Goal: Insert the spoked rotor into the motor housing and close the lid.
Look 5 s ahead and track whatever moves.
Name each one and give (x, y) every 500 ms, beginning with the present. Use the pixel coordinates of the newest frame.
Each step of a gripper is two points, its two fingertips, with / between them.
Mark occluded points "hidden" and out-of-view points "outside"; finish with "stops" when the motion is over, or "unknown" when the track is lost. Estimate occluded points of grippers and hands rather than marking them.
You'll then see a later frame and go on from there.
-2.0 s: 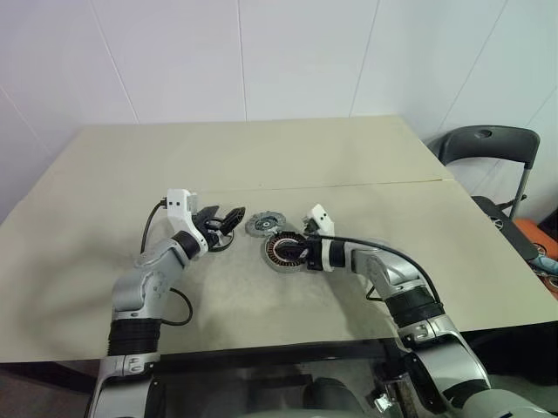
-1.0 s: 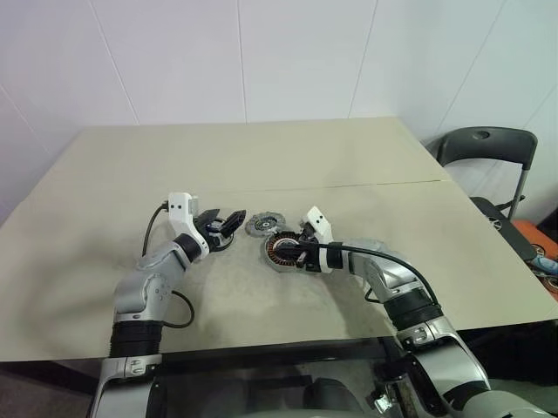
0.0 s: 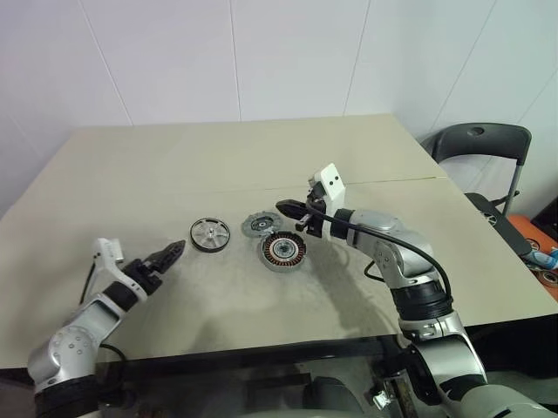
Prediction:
silver spoked rotor: (210, 235) (209, 234) (208, 232) (228, 235) (252, 236) (273, 220) (282, 229) (285, 241) stops
left gripper: (181, 241)/(186, 241) (199, 241)/(202, 240) (205, 238)/(208, 234) (221, 243)/(223, 239) (242, 244)/(245, 240) (264, 228)/(266, 224) (272, 235)/(275, 231) (275, 247)/(278, 243) (275, 248)/(278, 245) (273, 244)/(276, 241) (279, 245)/(282, 240)
right gripper: (276, 206)/(277, 204) (276, 212)/(278, 211) (279, 219)/(282, 217) (282, 212)/(285, 210) (288, 202)/(291, 201) (292, 198)/(294, 196) (294, 204)/(297, 202) (294, 205)/(296, 203) stops

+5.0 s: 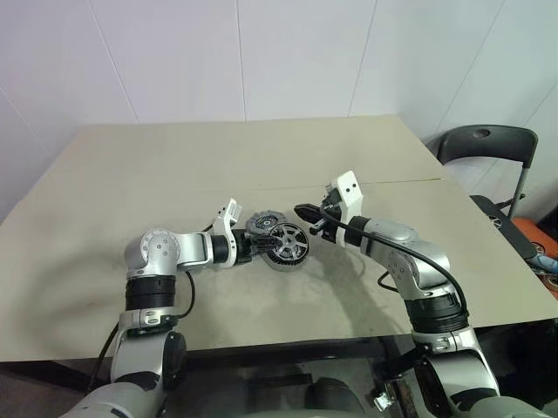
silver spoked rotor: (287, 242) (280, 251) (282, 252) (281, 252) (280, 252) (281, 252) (280, 252) (279, 252) (278, 252) (279, 252) (285, 246)
round gray motor lid: (266, 223) (280, 222) (288, 223) (287, 223) (286, 224) (287, 224) (287, 223) (288, 224) (291, 226) (298, 228) (305, 229)
left gripper: (279, 245)/(282, 240) (262, 227)/(266, 226) (215, 189)/(220, 188) (223, 198)/(227, 197) (227, 200)/(231, 199) (232, 201)/(236, 201) (234, 231)/(246, 239) (234, 243)/(249, 257) (236, 242)/(252, 257) (239, 244)/(255, 258) (242, 243)/(257, 257)
right gripper: (293, 209)/(296, 207) (293, 210)/(296, 208) (281, 219)/(283, 216) (272, 235)/(276, 233) (275, 253)/(277, 248) (305, 270)/(299, 255) (305, 268)/(296, 254) (299, 264)/(291, 248) (298, 265)/(290, 246) (297, 267)/(288, 246) (303, 263)/(292, 242)

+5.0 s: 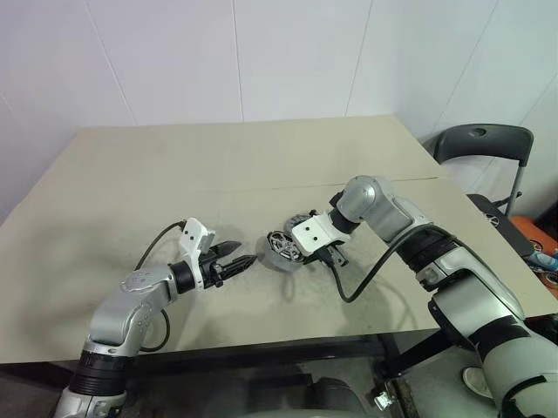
silver spoked rotor: (285, 246) (273, 247) (276, 247) (275, 247) (275, 247) (275, 247) (275, 247) (276, 246) (281, 242) (285, 246) (283, 247)
round gray motor lid: (305, 229) (307, 231) (310, 232) (307, 231) (306, 230) (307, 230) (306, 230) (310, 235) (325, 251) stops
right gripper: (303, 263)/(292, 242) (284, 263)/(280, 253) (279, 256)/(272, 244) (295, 256)/(286, 238) (300, 259)/(290, 240) (303, 261)/(291, 241) (293, 259)/(284, 243) (293, 258)/(284, 241) (297, 258)/(287, 239) (302, 261)/(293, 242) (299, 246)/(292, 230)

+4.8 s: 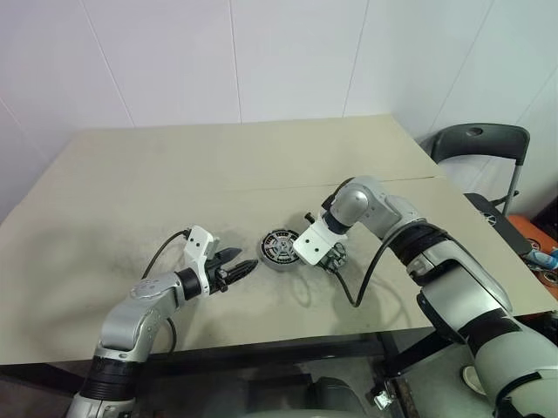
round gray motor lid: (326, 254) (330, 250) (328, 250) (328, 250) (328, 250) (325, 249) (321, 247) stops
left gripper: (242, 250)/(259, 260) (241, 239)/(257, 249) (243, 225)/(259, 234) (248, 229)/(263, 239) (248, 232)/(262, 242) stops
right gripper: (302, 262)/(292, 245) (294, 223)/(291, 208) (335, 224)/(338, 222) (339, 253)/(342, 252) (337, 264)/(340, 265) (328, 259)/(332, 262) (319, 250)/(323, 255) (314, 247)/(318, 253) (318, 256)/(322, 260) (323, 265)/(326, 267) (320, 261)/(325, 264)

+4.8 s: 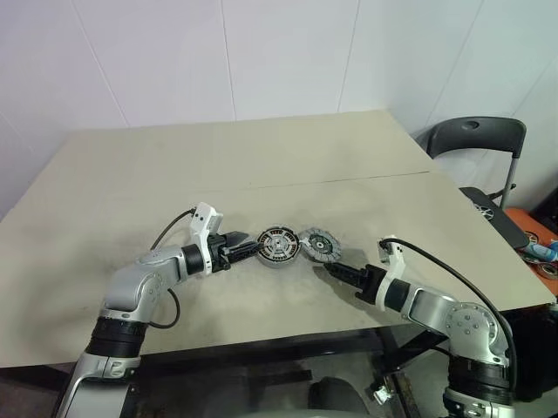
silver spoked rotor: (278, 245) (278, 245) (278, 245) (279, 244) (278, 245) (274, 251) (270, 257) (271, 259) (272, 259) (272, 259) hidden
motor housing with copper coils: (278, 247) (278, 247) (278, 247) (279, 247) (278, 249) (274, 255) (270, 260) stops
round gray motor lid: (320, 246) (320, 245) (320, 244) (321, 236) (315, 233) (298, 236) (281, 239) (274, 244) (272, 251) (269, 255) (266, 255)
left gripper: (249, 234)/(264, 245) (249, 234)/(264, 245) (248, 233)/(263, 245) (248, 236)/(262, 247) (248, 237)/(261, 248) (249, 237)/(261, 248) (249, 238)/(261, 247) (250, 235)/(263, 245) (221, 229)/(235, 240) (197, 223)/(212, 234) (205, 221)/(220, 230)
right gripper: (323, 265)/(327, 267) (317, 256)/(322, 260) (313, 249)/(317, 254) (322, 247)/(327, 246) (319, 246)/(325, 239) (296, 243)/(305, 232) (274, 241)/(285, 225) (272, 250)/(278, 230) (275, 248)/(281, 230) (275, 251)/(285, 229) (268, 261)/(283, 231)

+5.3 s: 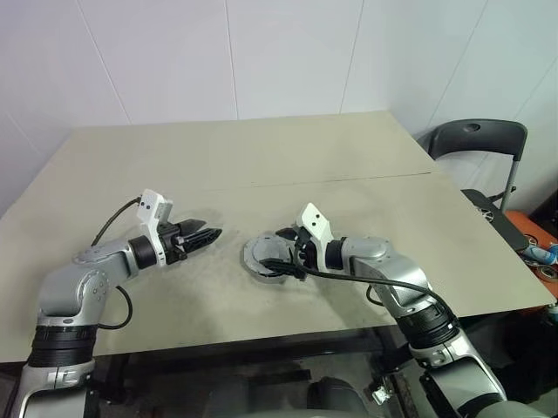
left gripper: (207, 222)/(222, 231) (210, 223)/(225, 231) (211, 223)/(227, 232) (212, 223)/(228, 232) (214, 223)/(231, 232) (215, 224)/(231, 233) (217, 225)/(232, 233) (217, 225)/(233, 233) (217, 225)/(233, 233) (219, 226)/(235, 234) (221, 227)/(238, 235)
right gripper: (259, 261)/(275, 233) (255, 264)/(268, 236) (253, 266)/(265, 239) (254, 264)/(268, 238) (258, 263)/(272, 239) (262, 264)/(275, 241) (267, 265)/(279, 243) (274, 256)/(287, 234) (282, 239)/(298, 216) (273, 250)/(288, 225) (263, 261)/(278, 235)

